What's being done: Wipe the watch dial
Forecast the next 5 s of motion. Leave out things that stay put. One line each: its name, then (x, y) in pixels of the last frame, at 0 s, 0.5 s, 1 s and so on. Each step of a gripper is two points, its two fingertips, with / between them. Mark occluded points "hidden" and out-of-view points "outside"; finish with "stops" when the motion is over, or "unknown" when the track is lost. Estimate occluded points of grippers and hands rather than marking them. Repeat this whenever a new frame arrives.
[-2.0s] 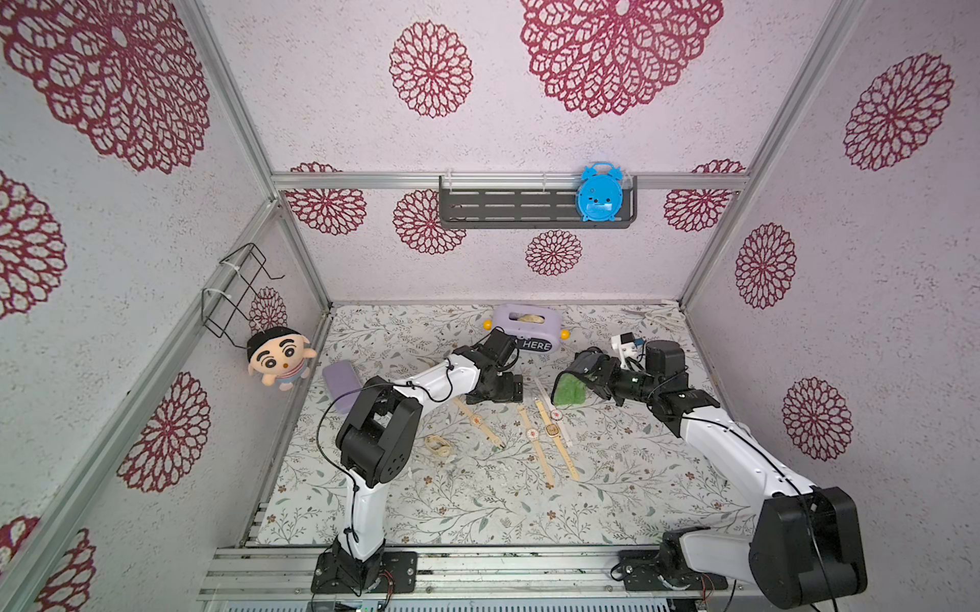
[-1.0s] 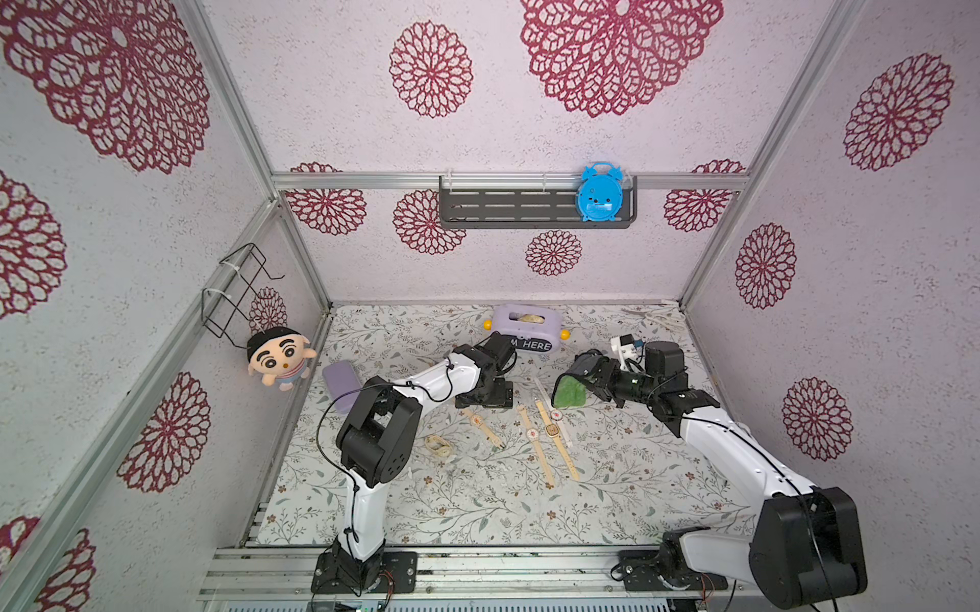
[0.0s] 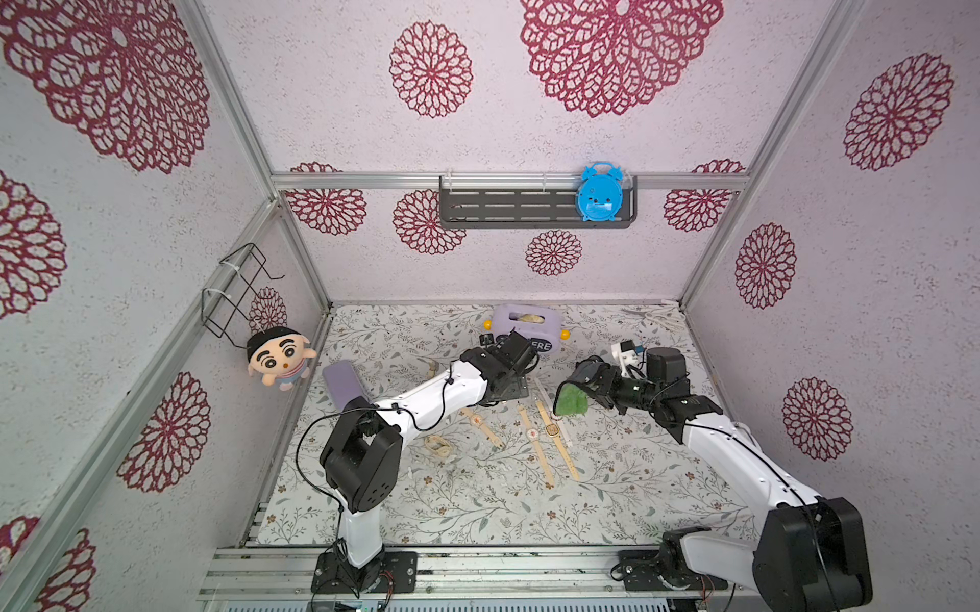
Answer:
green and grey cloth: (571, 398) (573, 404) (576, 407) (577, 407) (577, 404) (563, 397) (542, 390) (527, 375) (519, 353) (518, 362) (508, 377)
small pale watch: hidden hidden hidden hidden hidden hidden (507, 364) (510, 363) (507, 378) (496, 370) (483, 366)
robot's left gripper: (476, 393)/(514, 386) (488, 398)/(520, 381) (493, 401)/(518, 383) (500, 396)/(506, 391) (493, 395)/(496, 393) (500, 382)/(502, 379) (508, 372)/(509, 370) (512, 366)/(513, 364) (509, 382)/(510, 380) (499, 382)/(500, 380) (481, 368)/(482, 366)
robot's right gripper: (576, 382)/(578, 384) (576, 389)/(578, 391) (579, 392)/(581, 394) (581, 392)/(582, 394) (581, 389)/(583, 391) (570, 381)/(571, 383) (546, 376)/(548, 378) (530, 362)/(532, 364) (514, 341)/(516, 343) (516, 336)/(518, 338) (512, 368)/(514, 370)

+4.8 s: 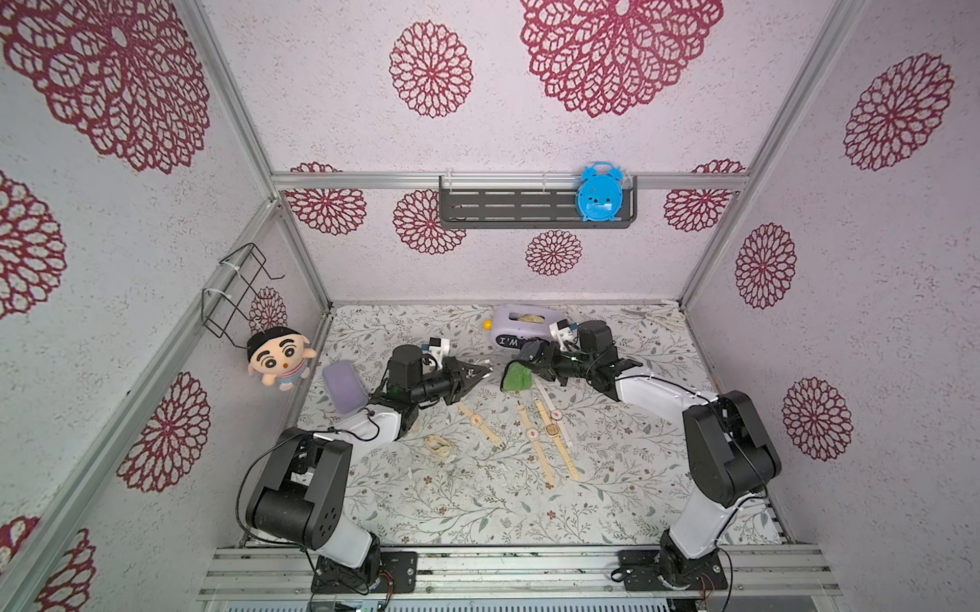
green and grey cloth: (518, 373) (495, 382) (487, 381) (479, 364) (491, 363) (494, 384) (484, 381) (476, 373) (463, 355) (485, 365) (480, 380)
small pale watch: (485, 366) (479, 366) (473, 369) (467, 377) (463, 380) (466, 375) stops
robot's left gripper: (486, 373)/(486, 370) (481, 371)/(482, 369) (476, 378)/(477, 376) (463, 384)/(465, 382) stops
robot's right gripper: (520, 361)/(522, 363) (499, 367)/(500, 369) (484, 364)/(485, 366) (470, 359)/(471, 361) (499, 345)/(500, 347) (497, 375)/(499, 376) (483, 365)/(485, 367) (474, 361)/(475, 363) (459, 334)/(459, 336) (495, 347)/(496, 349) (480, 372)/(481, 374)

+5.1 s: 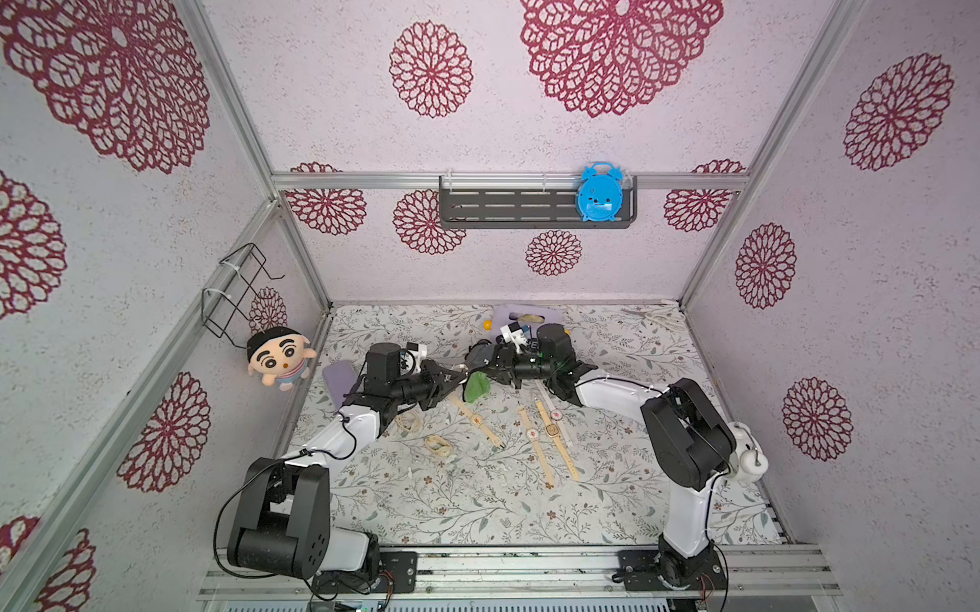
green and grey cloth: (476, 382) (465, 356) (493, 350) (524, 360) (539, 358) (547, 362) (551, 366) (552, 372) (541, 383) (529, 391) (527, 391)
small pale watch: (462, 372) (465, 378) (472, 379) (479, 361) (496, 373) stops
robot's left gripper: (464, 380)/(465, 377) (466, 385)/(467, 383) (470, 387)/(472, 385) (479, 368)/(480, 365) (495, 378)/(497, 376) (493, 381)/(500, 371) (488, 387)/(504, 365) (475, 393)/(499, 369) (449, 393)/(468, 382) (448, 400)/(448, 400) (449, 395)/(449, 394)
robot's right gripper: (473, 366)/(475, 368) (460, 346)/(461, 348) (496, 337)/(497, 339) (528, 345)/(529, 347) (543, 342)/(545, 344) (553, 347)/(554, 349) (555, 351)/(556, 353) (556, 358)/(558, 360) (547, 369)/(548, 371) (528, 374)/(530, 375) (528, 375)/(529, 376)

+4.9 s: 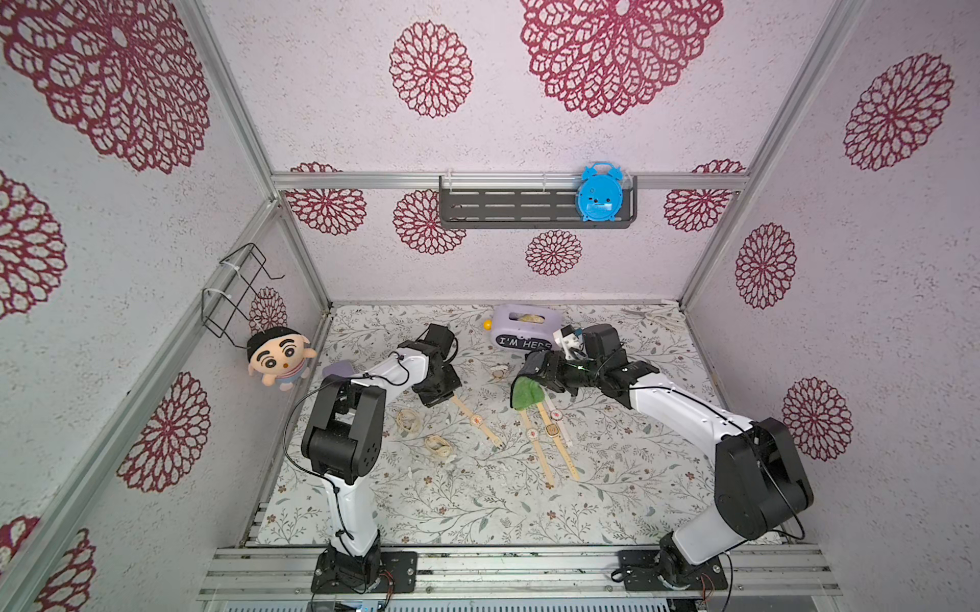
green and grey cloth: (527, 390) (527, 391) (527, 390) (527, 391) (527, 393) (520, 396) (504, 402) (490, 410) (482, 424) (481, 426) (492, 422)
robot's right gripper: (528, 374)/(530, 376) (527, 376)/(529, 378) (527, 375)/(528, 376) (527, 376)/(529, 378) (526, 376)/(528, 377) (526, 377)/(528, 378) (513, 386)/(515, 387) (489, 393)/(491, 394) (477, 411)/(480, 412) (476, 414)/(479, 414) (492, 414)/(495, 414)

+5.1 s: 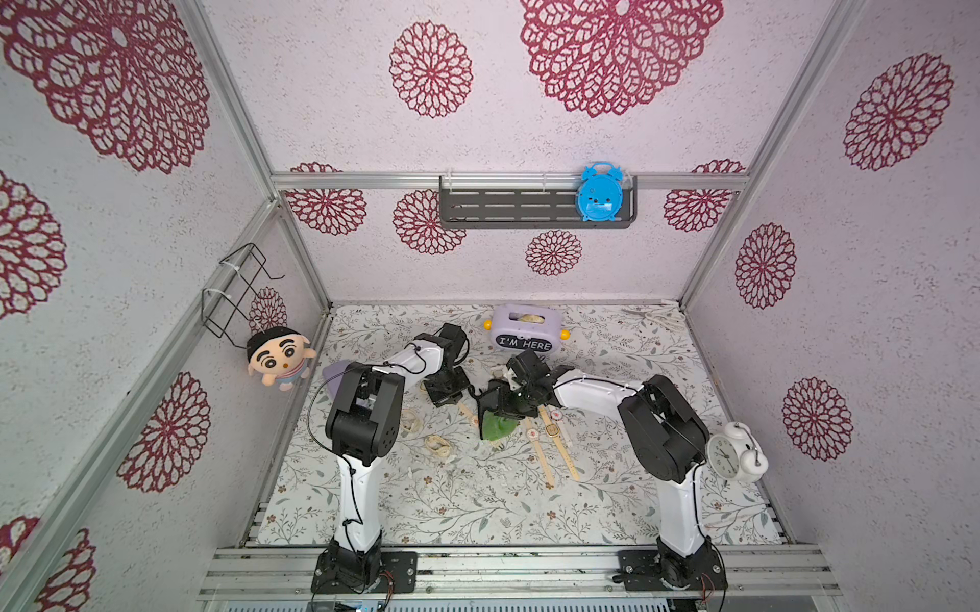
robot's right gripper: (498, 414)/(501, 414) (497, 411)/(500, 411) (478, 417)/(480, 418) (479, 423)/(482, 423) (491, 421)/(494, 420) (512, 423)/(516, 422) (494, 417)/(497, 417) (479, 417)/(482, 417) (486, 420)/(489, 420) (503, 422)/(506, 421) (498, 416)/(501, 415)

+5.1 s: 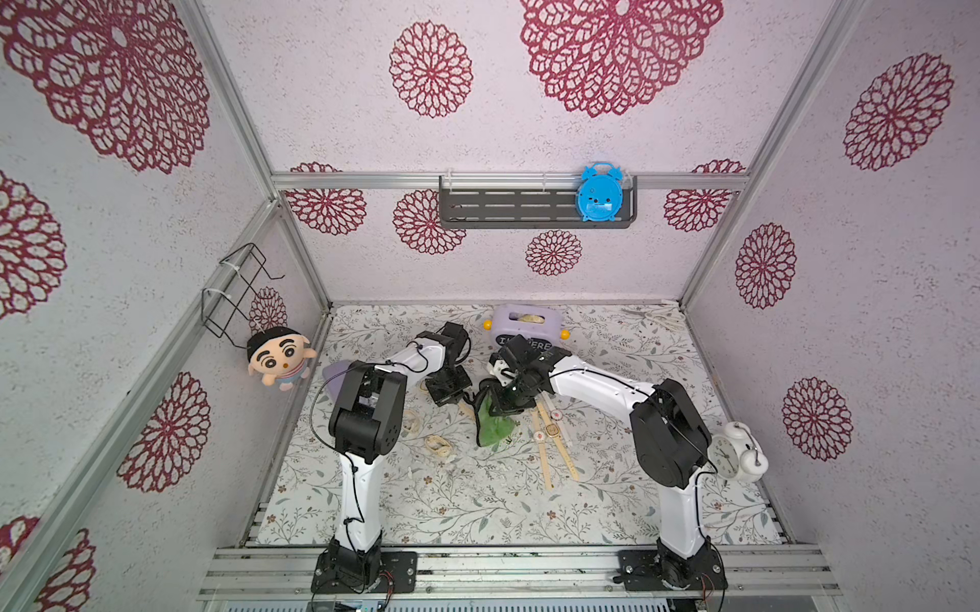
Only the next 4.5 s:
green and grey cloth: (493, 421) (482, 422) (485, 425) (495, 426) (503, 424) (481, 422) (485, 428) (498, 428) (513, 417) (504, 405)
robot's right gripper: (492, 413)/(495, 413) (478, 417)/(481, 417) (484, 421)/(486, 420) (504, 419)/(507, 418) (501, 415)/(505, 414) (481, 419)/(484, 418) (487, 423)/(490, 422) (498, 421)/(501, 420) (517, 396)/(520, 395) (490, 409)/(493, 408)

